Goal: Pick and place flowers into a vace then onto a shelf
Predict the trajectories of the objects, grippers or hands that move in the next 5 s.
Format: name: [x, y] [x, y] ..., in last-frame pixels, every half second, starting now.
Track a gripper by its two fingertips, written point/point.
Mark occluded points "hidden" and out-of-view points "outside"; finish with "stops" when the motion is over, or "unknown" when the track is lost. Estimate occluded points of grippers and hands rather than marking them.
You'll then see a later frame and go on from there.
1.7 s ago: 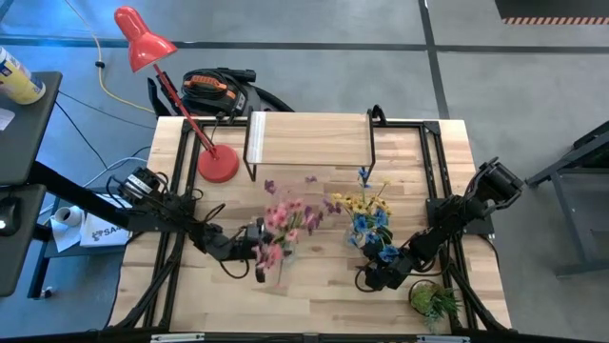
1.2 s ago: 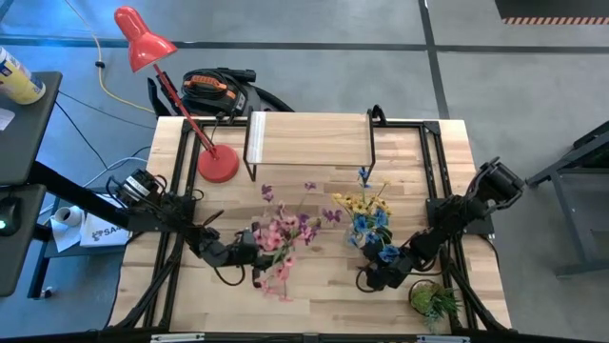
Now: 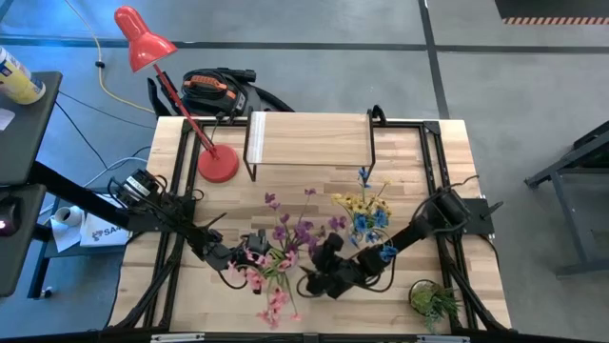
pink flower bunch: [270, 274] [269, 272] [269, 269] [268, 268] [263, 272] [273, 271] [280, 283] [283, 291] stops
robot's left gripper: [290, 257]/[290, 267] [294, 254]/[294, 264] [296, 253]/[295, 263] [296, 253]/[295, 263] [292, 263]/[291, 272] [284, 266]/[284, 278] [277, 265]/[279, 281] [272, 254]/[274, 272] stops
robot's right gripper: [301, 268]/[309, 251] [294, 271]/[301, 253] [289, 264]/[296, 246] [290, 263]/[296, 247] [292, 264]/[298, 247] [292, 262]/[299, 245] [293, 264]/[299, 248] [296, 283]/[300, 263] [295, 281]/[299, 261] [297, 281]/[301, 261] [307, 288]/[310, 268]

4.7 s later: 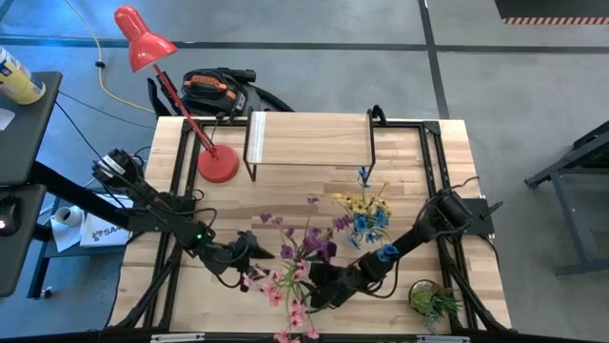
robot's left gripper: [274, 257]/[276, 274] [274, 258]/[276, 274] [275, 258]/[277, 275] [276, 254]/[279, 270] [276, 253]/[279, 268] [278, 248]/[282, 258] [278, 245]/[283, 255] [278, 245]/[283, 255] [278, 245]/[282, 256] [278, 245]/[282, 256] [256, 194]/[266, 198]
robot's right gripper: [299, 281]/[303, 261] [322, 293]/[325, 272] [366, 289]/[374, 271] [365, 262]/[375, 245] [366, 275]/[375, 259] [357, 279]/[363, 262] [361, 286]/[366, 269] [360, 262]/[367, 246] [360, 258]/[367, 243] [358, 252]/[366, 236] [352, 253]/[362, 234]

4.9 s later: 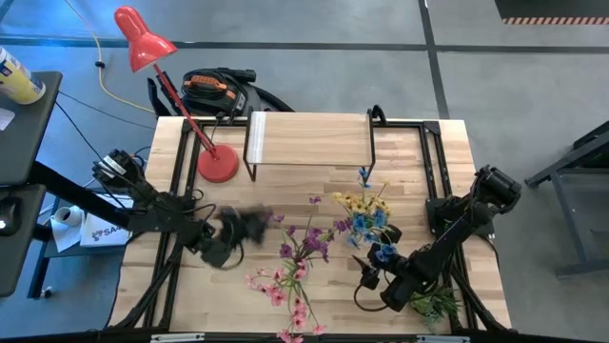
glass vase with blue and yellow flowers: [364, 217] [363, 217] [361, 216] [358, 216] [353, 212] [351, 208] [352, 203] [354, 203] [365, 196] [376, 188] [379, 147]
robot's left gripper: [267, 211]/[275, 217] [276, 209]/[285, 220] [279, 216]/[287, 228] stops
robot's right gripper: [353, 254]/[363, 235] [355, 251]/[365, 232] [349, 252]/[360, 234] [342, 245]/[356, 226] [335, 235]/[352, 218] [335, 230]/[352, 214] [336, 224]/[350, 212] [337, 225]/[348, 215] [335, 226]/[345, 215] [340, 216]/[351, 205] [357, 168]/[370, 158]

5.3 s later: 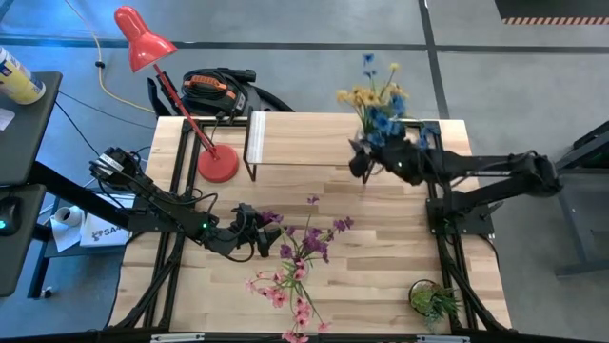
glass vase with blue and yellow flowers: [377, 110] [356, 104] [357, 102] stops
robot's left gripper: [279, 216]/[287, 228] [279, 216]/[287, 228] [279, 216]/[287, 228] [279, 216]/[287, 228] [279, 216]/[287, 228] [279, 216]/[287, 228] [279, 216]/[287, 228] [279, 216]/[287, 228] [279, 215]/[287, 227] [284, 232]/[289, 243] [272, 267]/[271, 282]
robot's right gripper: [350, 142]/[362, 132] [335, 136]/[346, 126] [333, 134]/[346, 123] [334, 135]/[347, 124] [337, 139]/[352, 126] [338, 141]/[354, 126] [345, 150]/[361, 133] [359, 188]/[372, 168] [369, 222]/[381, 202] [356, 253]/[366, 232] [355, 260]/[365, 240]

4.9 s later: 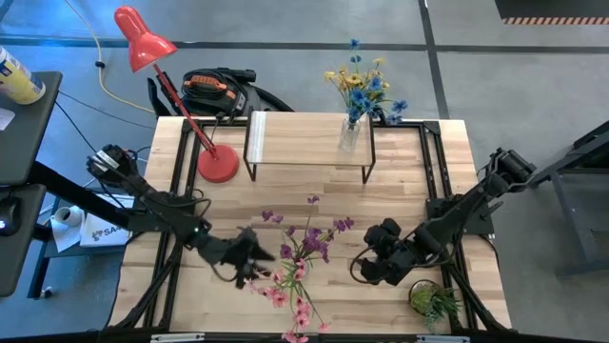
pink flower bunch: [290, 293] [290, 293] [290, 293] [290, 293] [290, 288] [289, 284] [290, 282] [296, 281] [301, 262] [290, 247] [279, 233]
glass vase with purple flowers: [304, 240] [304, 240] [304, 240] [304, 240] [305, 237] [306, 234] [308, 233] [307, 232] [301, 221] [292, 203] [282, 185]
robot's left gripper: [276, 258]/[276, 273] [273, 269]/[273, 288] [286, 259]/[287, 280] [282, 262]/[287, 282] [285, 258]/[288, 284] [292, 252]/[300, 277] [297, 247]/[307, 271] [303, 247]/[314, 269] [306, 241]/[315, 259] [305, 242]/[314, 260] [295, 228]/[305, 246]
robot's right gripper: [355, 260]/[365, 240] [354, 259]/[365, 240] [356, 261]/[367, 242] [357, 259]/[367, 239] [357, 257]/[368, 237] [357, 259]/[368, 240] [353, 273]/[363, 254] [351, 272]/[361, 253] [349, 269]/[360, 250] stops

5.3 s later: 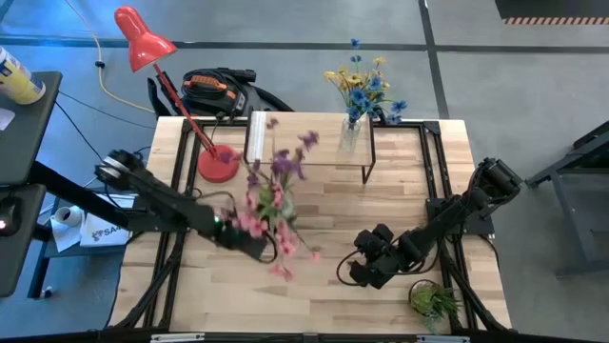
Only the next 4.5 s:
pink flower bunch: [272, 224] [277, 169] [269, 114] [297, 102] [298, 103] [293, 114] [286, 102] stops
glass vase with purple flowers: [277, 174] [273, 129] [262, 95] [272, 98] [269, 98] [267, 104] [261, 98] stops
robot's left gripper: [285, 200]/[298, 217] [278, 151]/[294, 166] [273, 122]/[291, 132] [281, 123]/[291, 129] [279, 123]/[293, 131] [276, 130]/[292, 141] [272, 122]/[288, 133] [272, 118]/[289, 128] stops

